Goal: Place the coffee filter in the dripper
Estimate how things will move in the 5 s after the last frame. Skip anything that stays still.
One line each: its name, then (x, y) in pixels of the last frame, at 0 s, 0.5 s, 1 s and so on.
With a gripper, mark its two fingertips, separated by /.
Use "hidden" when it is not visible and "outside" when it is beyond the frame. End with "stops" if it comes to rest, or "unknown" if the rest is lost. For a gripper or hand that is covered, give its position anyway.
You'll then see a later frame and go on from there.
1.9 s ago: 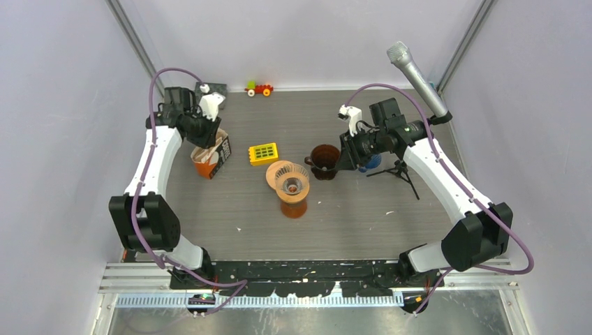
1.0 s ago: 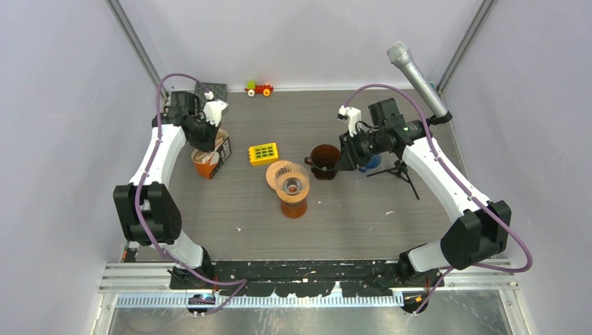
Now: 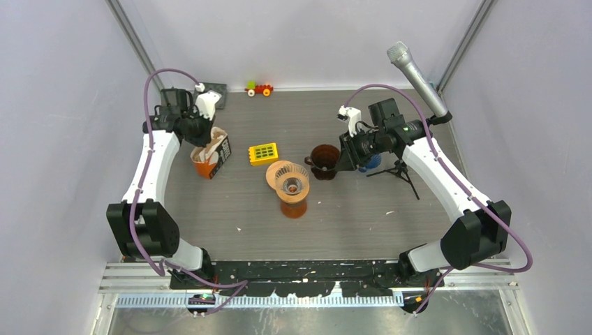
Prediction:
brown paper coffee filter: (212, 145) (212, 145) (212, 143) (209, 140) (207, 137) (205, 134) (202, 126) (227, 129) (281, 156) (300, 182) (305, 177)
white paper filter: (205, 153) (205, 153) (203, 151) (199, 149) (195, 148) (192, 146) (190, 156) (187, 158) (187, 158) hidden hidden
robot's left gripper: (210, 140)/(210, 140) (209, 140)/(214, 143) (208, 136)/(209, 136) (201, 132)/(201, 132) (202, 134)/(202, 134) (193, 122)/(193, 122) (190, 115)/(191, 115) (212, 113)/(212, 113) (278, 155)/(278, 155) (294, 169)/(294, 169) (295, 160)/(296, 164)
robot's right gripper: (337, 169)/(340, 166) (336, 169)/(340, 167) (336, 170)/(340, 167) (336, 169)/(340, 167) (336, 170)/(340, 167) (336, 170)/(340, 167) (336, 170)/(340, 167) (332, 161)/(338, 156) (310, 167)/(314, 150) (313, 183)/(313, 166) (311, 181)/(311, 181)

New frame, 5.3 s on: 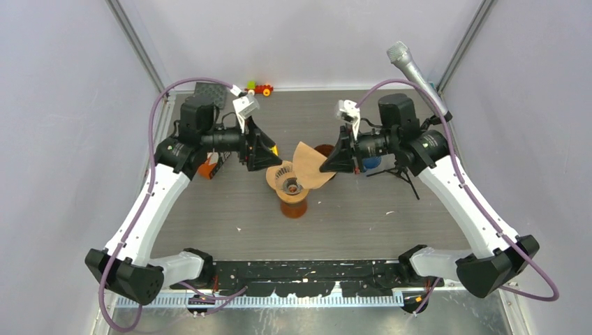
brown paper coffee filter: (312, 166) (311, 157) (310, 155) (310, 154) (310, 154) (310, 154) (310, 154) (310, 155) (309, 155) (307, 152) (302, 130)
robot's left gripper: (276, 145)/(283, 161) (289, 157)/(294, 172) (290, 158)/(294, 173) (290, 158)/(294, 173) (290, 158)/(294, 173) (293, 152)/(297, 166) (302, 157)/(304, 169) (300, 160)/(303, 172) (303, 154)/(305, 162) (305, 159)/(305, 159) (296, 126)/(297, 126)
robot's right gripper: (320, 169)/(320, 169) (319, 160)/(319, 160) (319, 157)/(319, 157) (318, 155)/(318, 155) (319, 156)/(319, 156) (318, 156)/(318, 156) (317, 155)/(317, 155) (318, 155)/(318, 155) (317, 157)/(317, 157) (314, 153)/(315, 151) (307, 137)/(321, 122)

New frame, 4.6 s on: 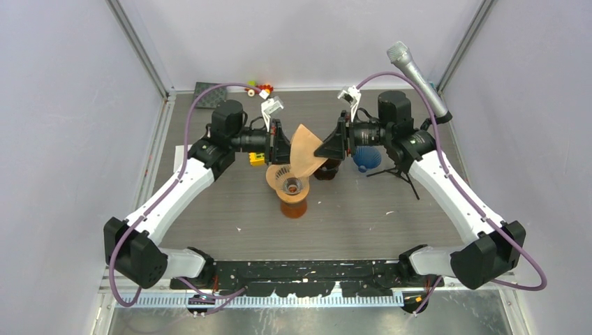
brown paper coffee filter: (306, 152) (301, 126) (298, 115) (299, 115) (299, 117) (302, 120) (304, 121) (304, 123) (304, 124) (303, 126) (304, 131)
robot's left gripper: (304, 158)/(305, 158) (297, 123)/(298, 123) (304, 128)/(305, 127) stops
robot's right gripper: (315, 153)/(317, 148) (304, 137)/(318, 121) (297, 146)/(310, 131) (302, 139)/(314, 126) (306, 136)/(317, 124) (312, 130)/(322, 121) (310, 127)/(317, 122) (317, 119)/(317, 119) (315, 122)/(315, 122) (312, 128)/(312, 128) (309, 130)/(314, 127)

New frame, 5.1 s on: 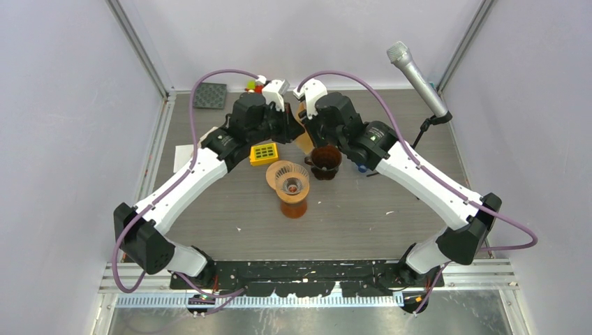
brown paper coffee filter: (304, 132) (306, 136) (305, 132) (305, 134) (305, 131) (304, 128) (304, 128) (305, 131) (307, 133) (309, 139) (310, 145)
robot's left gripper: (304, 129)/(304, 129) (304, 129)/(305, 129) (300, 128)/(302, 129) (302, 128)/(303, 129) (300, 127)/(301, 127) (297, 125)/(298, 125) (296, 125)/(297, 125) (295, 127)/(296, 127) (297, 127)/(298, 128) (305, 135)/(306, 135) (308, 140)/(309, 140)

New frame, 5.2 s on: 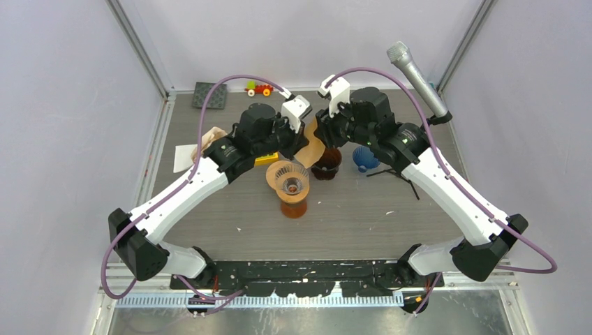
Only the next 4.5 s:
brown paper coffee filter: (311, 145) (318, 140) (327, 134) (331, 130) (329, 129) (327, 135) (324, 143) (326, 147) (328, 147) (334, 135)
robot's left gripper: (308, 141)/(309, 141) (307, 131)/(310, 133) (307, 132)/(324, 137) (314, 140)/(332, 143) (325, 141)/(326, 142) (322, 139)/(322, 140) (318, 148)/(319, 149) (317, 150)/(318, 151) (316, 146)/(317, 147) (309, 131)/(325, 142)
robot's right gripper: (316, 133)/(324, 126) (322, 127)/(322, 127) (333, 117)/(333, 117) (338, 114)/(338, 114) (339, 116)/(339, 116) (339, 124)/(350, 120) (337, 129)/(350, 122) (338, 134)/(344, 130) (341, 136)/(341, 136) (349, 122)/(349, 122)

